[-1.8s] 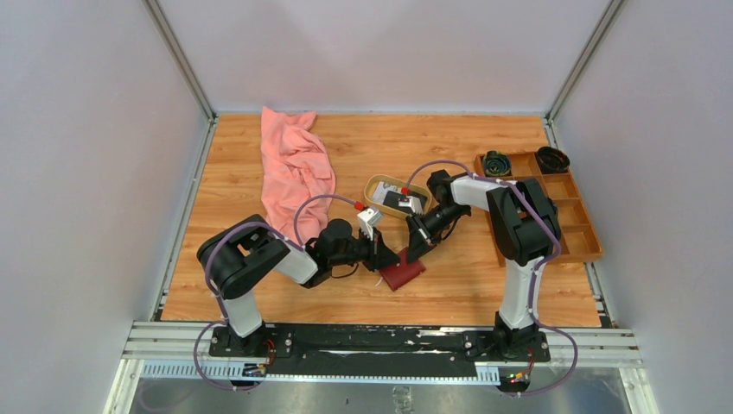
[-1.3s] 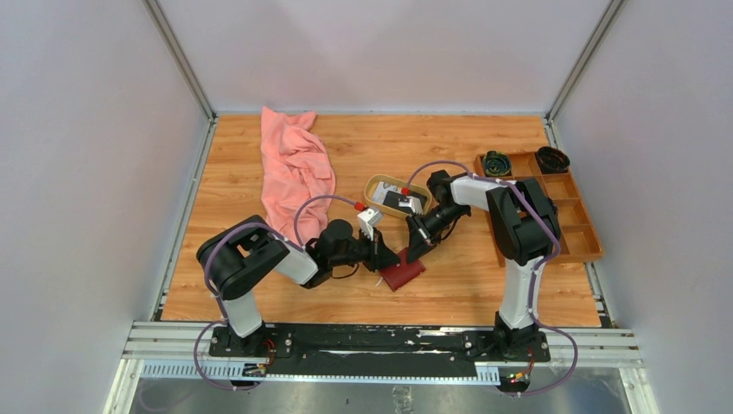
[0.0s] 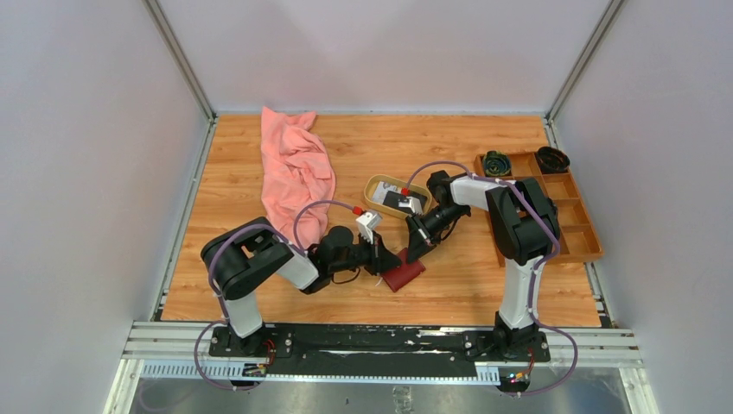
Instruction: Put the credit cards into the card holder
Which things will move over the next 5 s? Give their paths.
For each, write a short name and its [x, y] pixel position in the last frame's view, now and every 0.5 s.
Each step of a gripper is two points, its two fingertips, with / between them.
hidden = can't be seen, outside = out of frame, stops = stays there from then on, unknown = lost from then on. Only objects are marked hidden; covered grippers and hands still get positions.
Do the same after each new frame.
robot's left gripper: [402, 262]/[402, 262] [402, 269]/[402, 269] [402, 267]/[404, 269] [388, 239]/[403, 252] [388, 248]/[394, 253] [385, 250]/[393, 257] [386, 247]/[393, 252] stops

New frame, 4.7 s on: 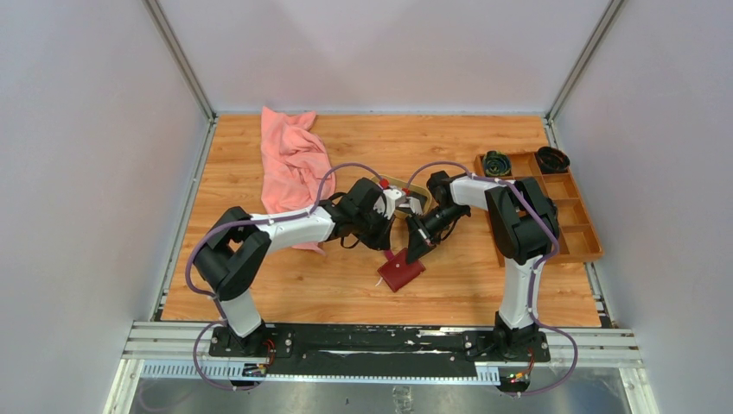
robot's left gripper: [390, 247]/[390, 247] [394, 251]/[394, 251] [399, 259]/[399, 259] [399, 261]/[399, 261] [400, 261]/[400, 261] [401, 261]/[401, 261] [379, 240]/[392, 250] [367, 268]/[381, 272] [379, 269]/[387, 269] [384, 270]/[388, 270] [387, 268]/[389, 268]
robot's right gripper: [407, 263]/[407, 263] [407, 263]/[407, 263] [407, 263]/[407, 263] [407, 263]/[407, 263] [407, 263]/[407, 263] [407, 262]/[409, 261] [417, 255]/[412, 237] [400, 249]/[392, 238] [395, 254]/[389, 246] [393, 255]/[391, 253] [395, 254]/[394, 252]

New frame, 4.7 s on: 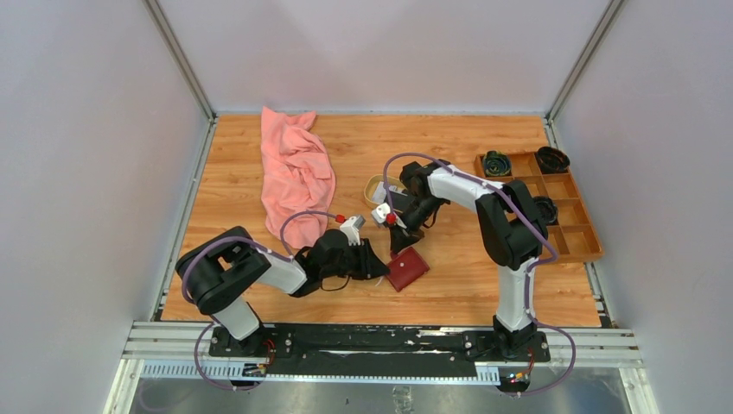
robot's right gripper: [393, 254]/[391, 252] [398, 253]/[396, 250] [398, 251]/[397, 249] [397, 250]/[396, 248] [397, 250]/[396, 248] [396, 250]/[395, 249] [397, 250]/[397, 250] [404, 255]/[404, 255] [406, 262]/[406, 262] stops

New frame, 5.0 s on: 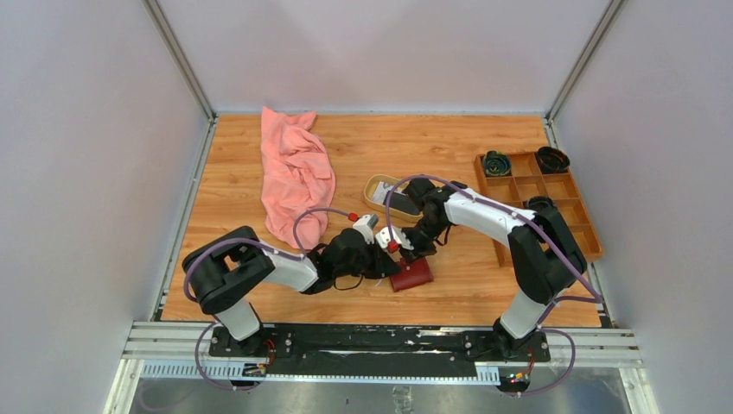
robot's right gripper: [407, 263]/[407, 263] [409, 266]/[409, 266] [411, 266]/[411, 266] [412, 267]/[412, 267] [411, 269]/[411, 269] [412, 270]/[412, 270] [414, 273]/[414, 273] stops

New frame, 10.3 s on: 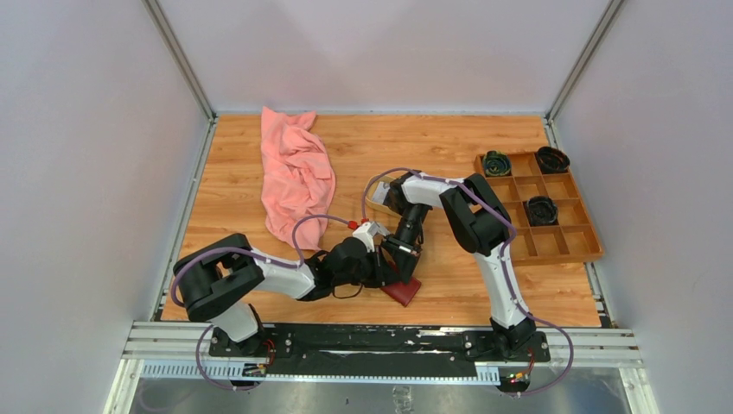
robot's right gripper: [405, 283]/[405, 283] [404, 283]/[405, 282] [400, 267]/[400, 265] [402, 266]/[402, 265] [404, 270]/[403, 268] [397, 267]/[396, 265] [400, 271]/[399, 270] [398, 273]/[397, 272] [398, 274]/[397, 273] [397, 276]/[397, 275] [398, 274]/[392, 265]

